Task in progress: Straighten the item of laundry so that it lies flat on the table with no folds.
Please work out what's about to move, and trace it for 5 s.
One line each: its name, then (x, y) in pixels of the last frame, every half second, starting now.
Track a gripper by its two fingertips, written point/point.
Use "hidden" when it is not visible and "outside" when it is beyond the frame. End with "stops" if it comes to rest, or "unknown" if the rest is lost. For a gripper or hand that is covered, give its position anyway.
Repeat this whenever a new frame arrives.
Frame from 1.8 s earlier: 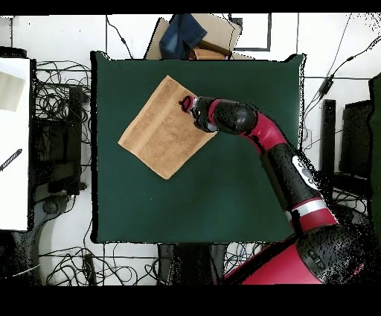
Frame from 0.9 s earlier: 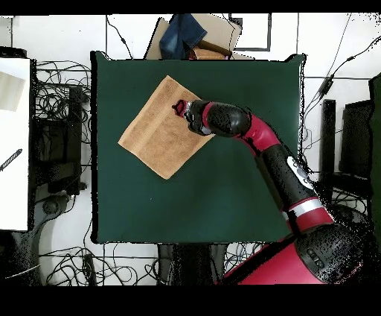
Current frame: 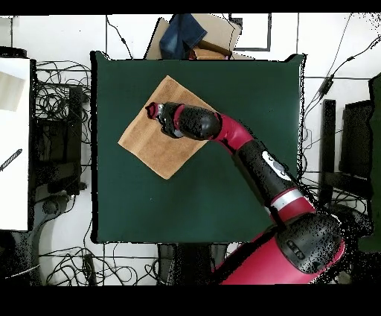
gripper: (147, 106)/(147, 106) (146, 108)/(146, 108) (156, 102)/(156, 102) (157, 103)/(157, 103) (147, 113)/(147, 113) (138, 118)/(138, 118) (134, 118)/(134, 118) (136, 117)/(136, 117) (135, 118)/(135, 118) (133, 119)/(133, 119) (130, 117)/(130, 117)

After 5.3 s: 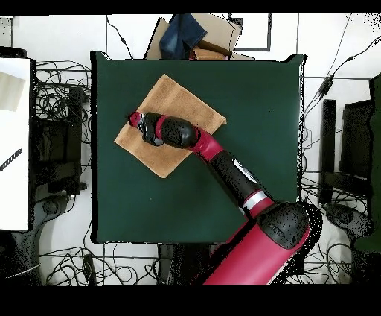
gripper: (126, 115)/(126, 115) (117, 113)/(117, 113) (115, 115)/(115, 115) (121, 111)/(121, 111) (129, 106)/(129, 106) (142, 105)/(142, 105) (152, 107)/(152, 107) (156, 108)/(156, 108) (161, 108)/(161, 108) (162, 111)/(162, 111) (163, 112)/(163, 112)

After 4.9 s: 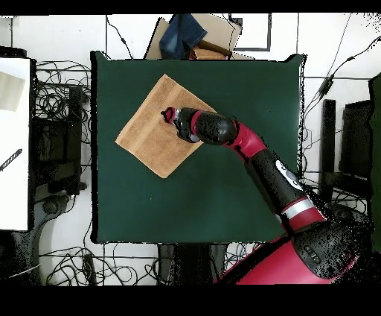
gripper: (163, 112)/(163, 112) (159, 116)/(159, 116) (159, 116)/(159, 116) (158, 116)/(158, 116) (156, 115)/(156, 115) (157, 115)/(157, 115) (157, 115)/(157, 115) (157, 114)/(157, 114) stops

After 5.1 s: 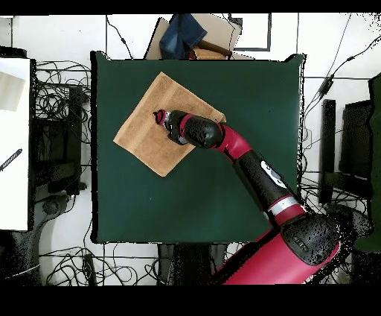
tan towel: (166, 125) (163, 123) (152, 117) stops
gripper: (154, 112)/(154, 112) (148, 109)/(148, 109) (133, 107)/(133, 107) (130, 106)/(130, 106) (130, 106)/(130, 106) (129, 106)/(129, 106) (130, 111)/(130, 111) (135, 117)/(135, 117) (140, 117)/(140, 117) (149, 119)/(149, 119) (162, 113)/(162, 113)

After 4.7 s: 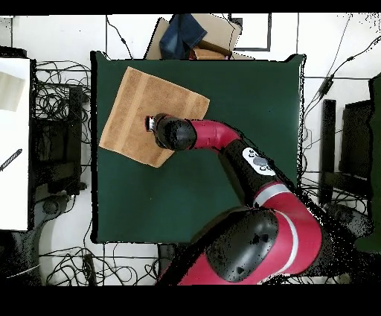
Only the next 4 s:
gripper: (154, 118)/(154, 118) (164, 111)/(164, 111) (164, 111)/(164, 111) (165, 111)/(165, 111) (172, 106)/(172, 106) (180, 96)/(180, 96) (188, 94)/(188, 94) (195, 95)/(195, 95) (202, 100)/(202, 100)

